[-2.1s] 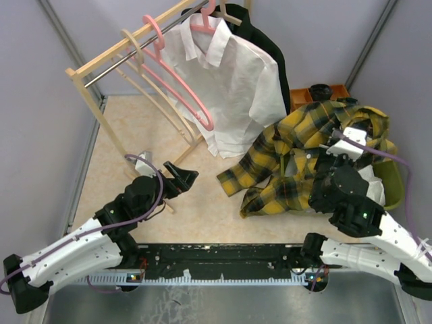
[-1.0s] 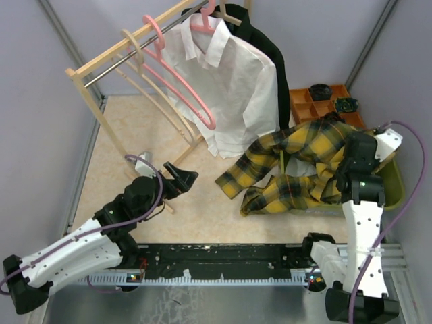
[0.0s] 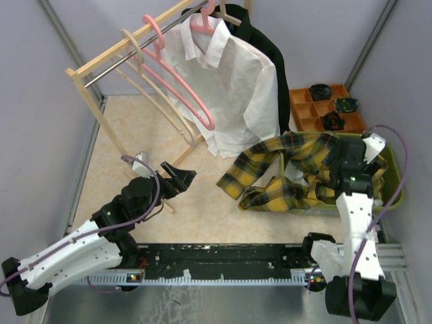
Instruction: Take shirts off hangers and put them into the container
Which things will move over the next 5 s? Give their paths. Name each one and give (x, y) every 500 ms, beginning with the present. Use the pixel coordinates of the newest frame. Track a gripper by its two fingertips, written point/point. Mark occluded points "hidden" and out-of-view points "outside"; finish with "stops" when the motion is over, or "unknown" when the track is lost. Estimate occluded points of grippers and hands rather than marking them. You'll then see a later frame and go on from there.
yellow plaid shirt: (309, 173) (309, 173) (310, 174) (310, 174) (311, 174) (311, 174) (311, 174) (314, 173) (319, 173) (321, 174) (320, 178)
robot's right gripper: (336, 161)/(357, 176) (322, 132)/(332, 138) (312, 159)/(329, 170) (288, 140)/(305, 141) (237, 184)/(252, 176) (233, 183)/(252, 175) (236, 189)/(245, 185) (250, 167)/(250, 167) (323, 145)/(323, 145) (350, 149)/(350, 150) (293, 185)/(300, 187)

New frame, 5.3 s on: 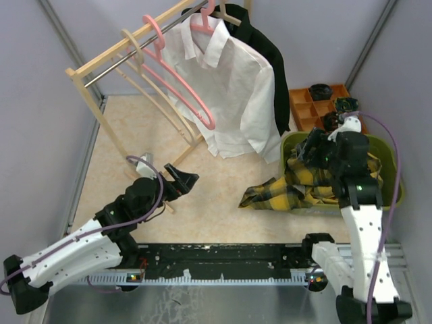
yellow plaid shirt: (320, 180) (321, 179) (324, 176) (326, 174) (327, 173) (330, 172) (333, 170) (331, 173) stops
robot's right gripper: (297, 146)/(316, 151) (246, 189)/(264, 180) (238, 209)/(256, 191) (240, 215)/(247, 191) (248, 212)/(252, 190) (271, 157)/(271, 156) (342, 148)/(342, 148) (298, 175)/(302, 176) (296, 149)/(320, 157) (294, 168)/(317, 179) (284, 141)/(306, 146)

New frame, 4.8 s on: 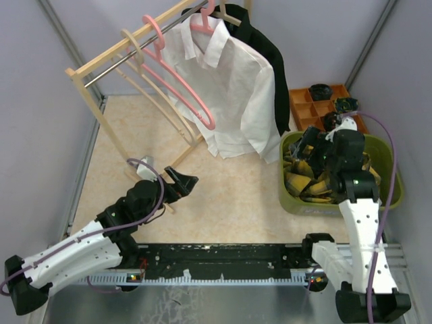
white shirt: (223, 88) (223, 88) (223, 88) (223, 88) (223, 88) (222, 90) (217, 92) (214, 94) (211, 97) (216, 109) (224, 140)
pink hanger: (211, 39) (211, 39) (211, 39) (211, 39) (211, 39) (208, 40) (201, 39) (200, 39) (200, 38) (209, 58) (215, 110)
robot's right gripper: (291, 146)/(313, 154) (279, 131)/(298, 134) (271, 125)/(286, 125) (257, 100)/(278, 97) (253, 79)/(269, 78) (248, 76)/(256, 74) (239, 71)/(240, 71) (238, 73)/(238, 73) (238, 73)/(238, 73) (250, 89)/(250, 89) (258, 138)/(258, 138)

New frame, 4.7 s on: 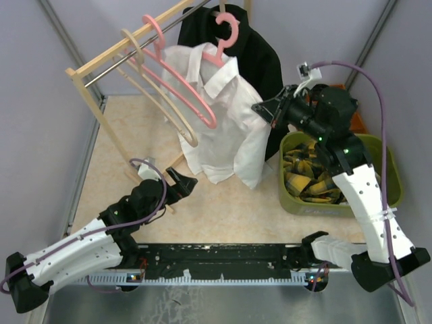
white shirt: (219, 115) (227, 158) (221, 170) (220, 176) (221, 181) stops
pink hanger: (213, 69) (216, 137) (213, 168) (211, 179) (209, 183) (208, 186) (206, 186) (205, 186) (203, 185) stops
robot's left gripper: (180, 187)/(195, 180) (181, 183)/(196, 176) (192, 176)/(204, 176) (199, 176)/(205, 177) (202, 177)/(207, 177) (205, 181)/(205, 181) (202, 180)/(203, 180) (201, 180)/(202, 180) (199, 178)/(199, 178) stops
robot's right gripper: (254, 106)/(254, 106) (258, 160)/(259, 160) (256, 196)/(256, 195) (255, 201)/(255, 201) (254, 204)/(254, 203) (254, 205)/(260, 199) (262, 202)/(267, 200) (277, 192)/(277, 192) (274, 177)/(283, 177) (221, 190)/(238, 181) (233, 180)/(233, 180)

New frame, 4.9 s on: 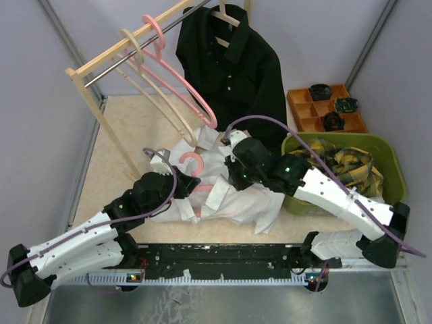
robot's left gripper: (197, 179)/(198, 179) (196, 178)/(197, 178) (195, 180)/(196, 180) (198, 176)/(199, 175) (193, 177)/(194, 177) (191, 178)/(193, 178) stops
robot's right gripper: (229, 181)/(230, 180) (239, 182)/(255, 174) (228, 190)/(231, 188) (235, 183)/(236, 182) (253, 180)/(254, 180) (250, 184)/(264, 180) (247, 185)/(247, 185) (264, 179)/(264, 179) (261, 181)/(267, 180) (247, 186)/(252, 185) (259, 181)/(259, 181)

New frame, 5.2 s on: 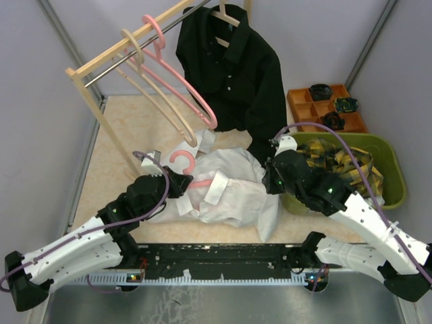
white shirt: (218, 186) (218, 186) (218, 186) (217, 186) (218, 187) (219, 187) (221, 187) (224, 187) (228, 189) (223, 191) (218, 193)
robot's left gripper: (189, 176)/(190, 176) (189, 176)/(190, 176) (188, 176)/(189, 176) (187, 177)/(189, 177) (187, 176)/(189, 176) (188, 176)/(189, 176) (197, 176)/(198, 176) (195, 176)/(197, 176) (192, 174)/(193, 174) (190, 178)/(191, 178) (179, 170)/(180, 170)
robot's right gripper: (264, 179)/(264, 179) (273, 178)/(273, 178) (256, 180)/(271, 179) (255, 185)/(256, 185) (270, 181)/(270, 181) (256, 180)/(276, 180) (224, 180)/(241, 176) (238, 175)/(238, 175) (257, 176)/(257, 176) (258, 187)/(258, 187) (259, 193)/(270, 193)

